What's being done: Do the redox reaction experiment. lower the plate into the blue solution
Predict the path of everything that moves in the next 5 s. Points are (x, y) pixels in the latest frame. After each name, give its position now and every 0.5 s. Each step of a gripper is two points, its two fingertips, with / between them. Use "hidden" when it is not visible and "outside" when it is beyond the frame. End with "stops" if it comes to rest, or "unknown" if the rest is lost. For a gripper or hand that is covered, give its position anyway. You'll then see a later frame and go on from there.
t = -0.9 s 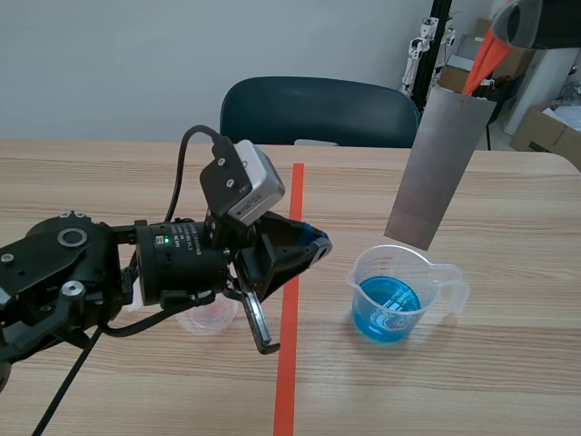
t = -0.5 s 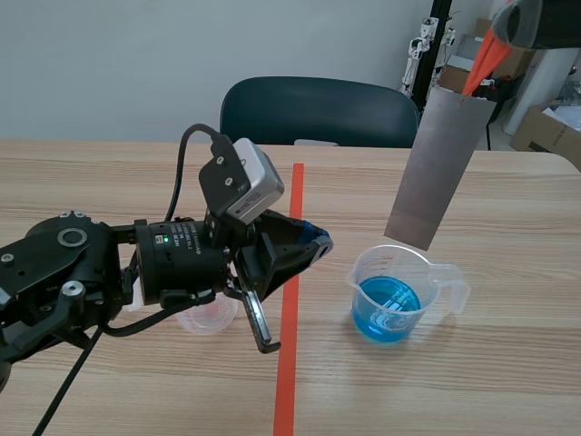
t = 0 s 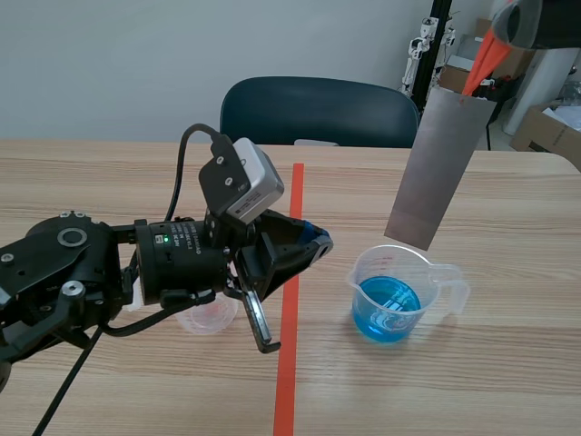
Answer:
gray metal plate: (438, 169) (438, 169) (435, 184) (432, 199) (436, 195) (416, 219) (404, 247) (394, 261) (392, 263) (393, 259) (395, 255)
orange clip: (489, 52) (489, 52) (484, 70) (478, 87) (478, 94) (453, 134) (432, 172) (415, 190) (412, 191) (417, 187) (421, 182)
robot's left gripper: (326, 244)/(326, 244) (323, 249)/(325, 252) (263, 273)/(265, 277) (197, 291)/(199, 295) (144, 331)/(155, 359) (121, 374)/outside (34, 417)/outside outside outside outside outside
robot's right gripper: (512, 14)/(512, 14) (512, 14)/(512, 14) (512, 17)/(512, 17) (507, 37)/(507, 37) (493, 70)/(493, 70) (460, 120)/(460, 119) (441, 157)/(442, 156) (426, 171)/(426, 171) (419, 177)/(420, 176) (419, 176)/(420, 175) (428, 166)/(429, 165)

